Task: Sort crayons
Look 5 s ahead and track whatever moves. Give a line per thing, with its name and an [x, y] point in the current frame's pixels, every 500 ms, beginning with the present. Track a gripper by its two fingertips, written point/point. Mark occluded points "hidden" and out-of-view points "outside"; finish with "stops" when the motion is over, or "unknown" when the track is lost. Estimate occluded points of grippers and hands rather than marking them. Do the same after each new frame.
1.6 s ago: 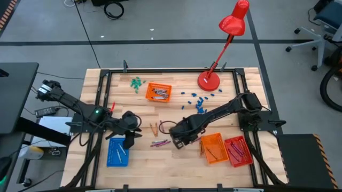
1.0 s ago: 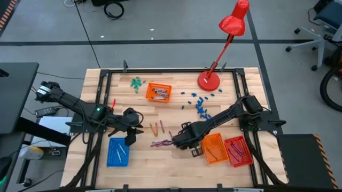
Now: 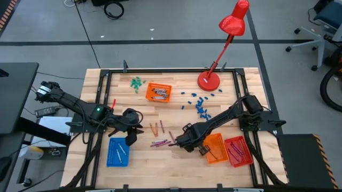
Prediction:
robot's left gripper: [143, 128]/[144, 132] [143, 128]/[144, 132] [143, 128]/[144, 132] [145, 126]/[146, 130] [150, 120]/[152, 124] [150, 120]/[152, 124] [149, 120]/[151, 124] [150, 120]/[151, 124] [150, 120]/[151, 124] [151, 115]/[152, 120] [149, 114]/[150, 119]
robot's right gripper: [195, 142]/[194, 141] [192, 135]/[191, 135] [213, 145]/[212, 144] [238, 150]/[237, 150] [247, 148]/[246, 147] [244, 150]/[240, 149] [237, 154]/[234, 149] [233, 158]/[236, 155] [220, 152]/[223, 151] [220, 149]/[222, 146] [194, 120]/[195, 117]

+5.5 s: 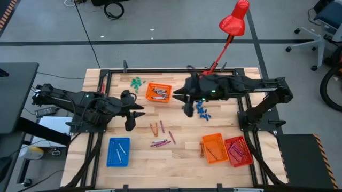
pink crayon: [172, 137] [172, 137] [172, 137] hidden hidden hidden hidden hidden hidden [236, 152] [238, 154]
robot's left gripper: [145, 108]/[145, 113] [136, 113]/[138, 117] stops
robot's right gripper: [173, 97]/[174, 93] [157, 123]/[157, 120] [168, 135]/[170, 131] [171, 138]/[173, 133] [173, 137]/[173, 136] [175, 136]/[175, 135] [182, 134]/[182, 133] [202, 139]/[202, 138] [229, 148]/[229, 147] [240, 153]/[241, 152] [232, 153]/[236, 152]

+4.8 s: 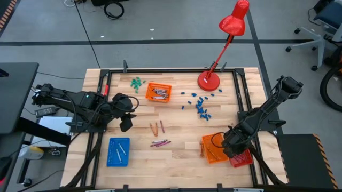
orange crayon: [201, 148] [201, 148] [201, 148] [200, 149] [199, 149] [195, 150] [189, 150] stops
orange crayon: [203, 149] [203, 149] [203, 149] [202, 150] [201, 150] [198, 150] [192, 150] stops
robot's right gripper: [239, 155]/[242, 153] [233, 153]/[237, 152] [234, 154]/[238, 153] [233, 153]/[236, 152] [233, 152]/[236, 151] [234, 153]/[235, 153] [239, 159]/[240, 158] [244, 160]/[245, 158] [226, 155]/[229, 152] [196, 152]/[199, 149] [185, 151]/[189, 148]

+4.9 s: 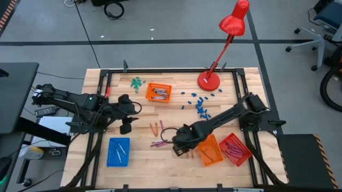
orange crayon: [187, 150] [187, 150] [187, 150] [189, 149] [188, 146] hidden hidden hidden [215, 149] stops
robot's right gripper: [185, 150]/[189, 148] [186, 151]/[190, 148] [186, 150]/[189, 147] [187, 148]/[188, 148] [185, 144]/[186, 144] [201, 146]/[202, 145] [209, 151]/[212, 149] [213, 149]/[217, 147] [221, 144]/[225, 142] [207, 142]/[210, 140] [191, 147]/[195, 145]

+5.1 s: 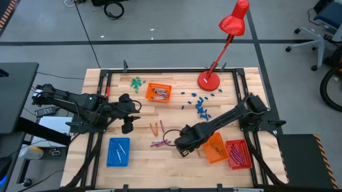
orange crayon: [197, 150] [197, 150] [197, 150] [196, 151] [193, 147] hidden [216, 148] stops
robot's left gripper: [140, 113]/[141, 117] [140, 113]/[140, 118] [138, 113]/[139, 118] [138, 113]/[139, 118] [138, 113]/[139, 118] [138, 113]/[139, 118] [138, 113]/[139, 118] [143, 114]/[145, 118] [149, 123]/[152, 126] [161, 137]/[163, 141] [159, 136]/[161, 140]
robot's right gripper: [191, 148]/[194, 145] [195, 151]/[199, 148] [196, 153]/[199, 150] [194, 154]/[194, 154] [192, 149]/[192, 149] [209, 145]/[209, 145] [211, 147]/[214, 145] [185, 124]/[188, 123] [194, 122]/[197, 119] [197, 122]/[199, 118] [193, 128]/[194, 124]

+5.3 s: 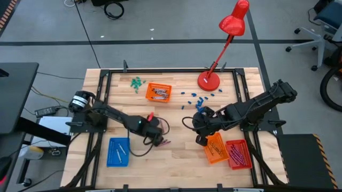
robot's left gripper: [152, 131]/[155, 134] [150, 127]/[154, 129] [149, 128]/[153, 129] [147, 130]/[147, 131] [155, 131]/[156, 131] [182, 136]/[182, 136] [206, 146]/[207, 146] [211, 146]/[214, 146] [195, 140]/[200, 142] [166, 131]/[170, 133] [151, 124]/[152, 125]
robot's right gripper: [193, 130]/[194, 126] [194, 130]/[195, 126] [194, 130]/[195, 125] [193, 129]/[195, 125] [198, 128]/[199, 124] [211, 110]/[213, 107] [213, 107]/[215, 103] [211, 108]/[213, 104] [210, 106]/[213, 103] [208, 106]/[210, 103] [208, 109]/[210, 105]

